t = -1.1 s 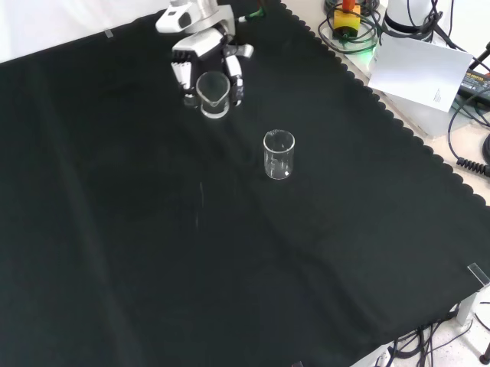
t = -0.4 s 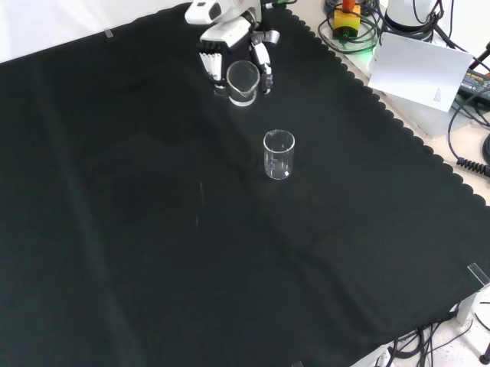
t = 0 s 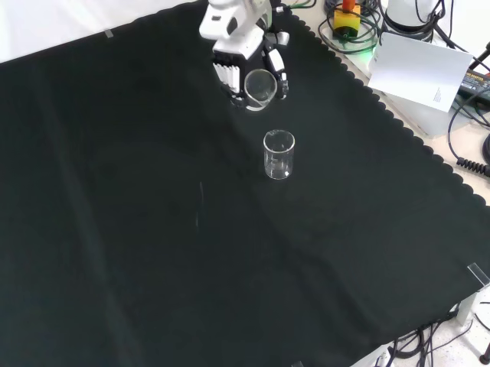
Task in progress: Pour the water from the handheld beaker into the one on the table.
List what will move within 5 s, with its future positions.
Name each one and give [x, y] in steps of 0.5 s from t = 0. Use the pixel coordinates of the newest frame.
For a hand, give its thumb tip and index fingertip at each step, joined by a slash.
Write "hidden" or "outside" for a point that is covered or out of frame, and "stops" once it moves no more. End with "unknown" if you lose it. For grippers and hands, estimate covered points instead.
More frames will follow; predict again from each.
clear glass beaker: [260, 89] [272, 103] [274, 108] [273, 110] [273, 112] [274, 114] [276, 115] stops
five-fingered robot hand: [282, 96]/[243, 102] [294, 106]/[255, 118] [296, 109]/[257, 123] [295, 110]/[256, 126] [294, 112]/[256, 130] [295, 112]/[257, 131] [296, 113]/[258, 133] [296, 114]/[259, 135] stops

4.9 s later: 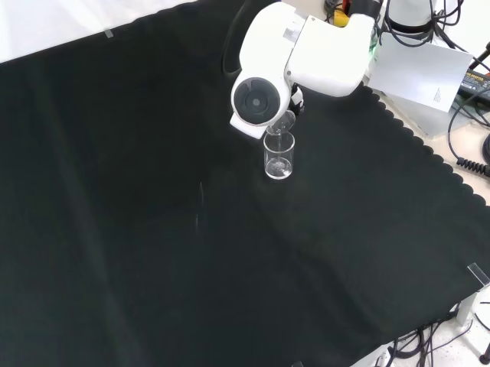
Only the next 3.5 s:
clear glass beaker: [279, 117] [279, 116] [280, 116] [280, 117] [280, 116] [279, 114] [278, 109] [277, 105]
five-fingered robot hand: [298, 114]/[262, 135] [299, 113]/[263, 135] [299, 114]/[263, 135] [299, 114]/[263, 135] [299, 112]/[262, 134] [299, 110]/[261, 132] [299, 106]/[259, 126] [299, 103]/[258, 121]

